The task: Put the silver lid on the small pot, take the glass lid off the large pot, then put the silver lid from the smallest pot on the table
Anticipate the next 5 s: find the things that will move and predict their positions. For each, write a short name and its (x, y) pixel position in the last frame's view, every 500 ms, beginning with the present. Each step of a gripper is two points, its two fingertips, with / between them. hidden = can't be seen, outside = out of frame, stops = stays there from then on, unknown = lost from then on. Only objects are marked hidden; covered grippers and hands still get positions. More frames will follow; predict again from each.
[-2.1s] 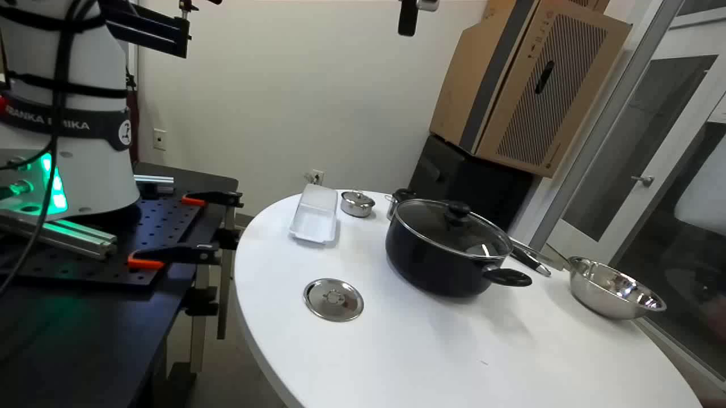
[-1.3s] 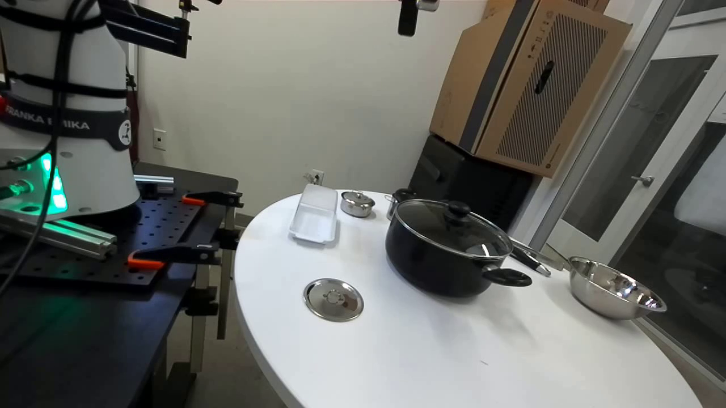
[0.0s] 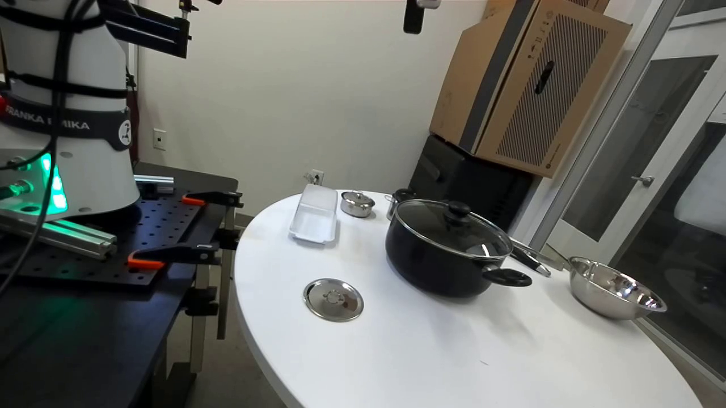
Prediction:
gripper: (431, 7)/(414, 34) (389, 61)/(396, 73) (344, 164)/(358, 151) (351, 215)/(356, 189) (347, 216)/(353, 191) (320, 249)/(325, 219) (320, 272)/(322, 241) (322, 293)/(323, 260) (336, 305)/(334, 274) (339, 314)/(336, 285) (339, 311)/(338, 285)

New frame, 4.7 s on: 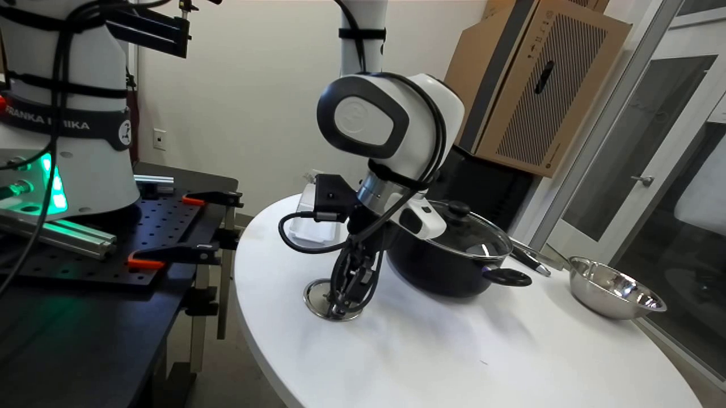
small silver lid: (334, 299) (335, 299) (335, 299) (335, 299) (335, 298) (336, 296) (340, 282) (351, 234) (362, 186) (382, 154) (402, 146)
gripper: (339, 313)/(337, 287) (339, 309)/(338, 284) (335, 303)/(336, 282) (328, 299)/(330, 283) (331, 300)/(333, 285) (337, 296)/(337, 296) (337, 279)/(337, 279) (337, 220)/(337, 219) (358, 179)/(357, 179) (382, 150)/(381, 150) (405, 146)/(405, 145)

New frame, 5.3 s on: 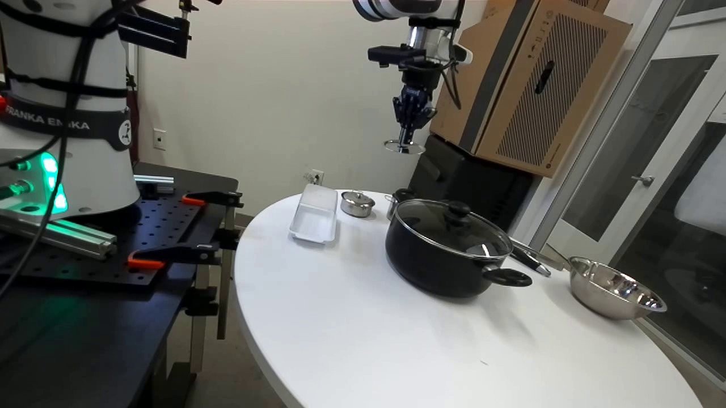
small silver lid: (405, 147) (396, 154) (395, 163) (399, 173) (403, 182) (407, 188) (410, 193) (410, 197) stops
gripper: (405, 147)/(405, 146) (396, 156)/(396, 156) (396, 160)/(396, 160) (400, 176)/(400, 176) (403, 181)/(403, 181) (408, 188)/(408, 188) (413, 194)/(412, 194) (412, 198)/(412, 198) stops

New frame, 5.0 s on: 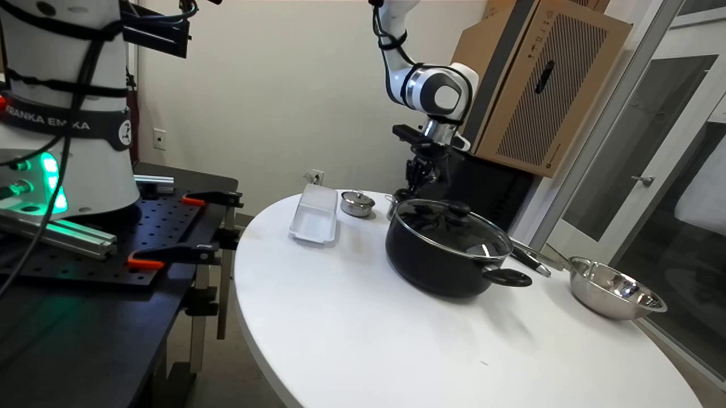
gripper: (410, 201)/(408, 198) (416, 202)/(405, 192) (428, 180)/(412, 168) (441, 161)/(424, 150) (455, 169)/(439, 157) (458, 186)/(445, 172) (463, 194)/(451, 179) (468, 204)/(456, 189) (466, 206)/(455, 191) (461, 209)/(453, 196) (456, 214)/(450, 203)

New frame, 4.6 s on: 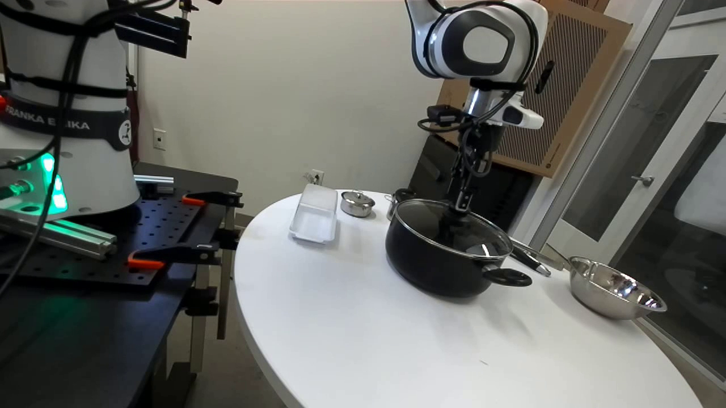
glass lid with black knob: (453, 228) (455, 229) (456, 229) (456, 229) (456, 224) (453, 203) (419, 210) (356, 232) (340, 242) (341, 258) (350, 282)
gripper: (460, 210)/(452, 197) (456, 213)/(451, 204) (459, 213)/(453, 201) (459, 213)/(454, 205) (459, 210)/(454, 202) (463, 179)/(457, 172) (427, 188)/(425, 181) (359, 209)/(367, 201) (328, 213)/(343, 204) (345, 229)/(357, 220) (354, 260)/(363, 250)

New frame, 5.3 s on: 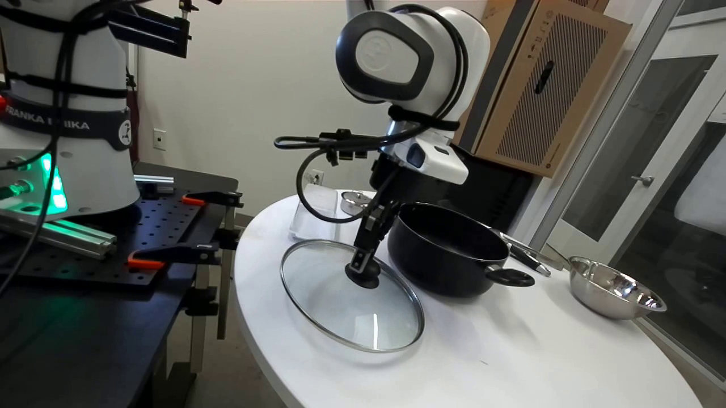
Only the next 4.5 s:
gripper: (357, 270)/(366, 260) (362, 275)/(369, 265) (361, 276)/(370, 264) (363, 272)/(374, 256) (381, 215)/(380, 201) (380, 180)/(369, 168) (377, 180)/(362, 169) (376, 187)/(360, 176) (373, 193)/(357, 180) (370, 197)/(355, 185)

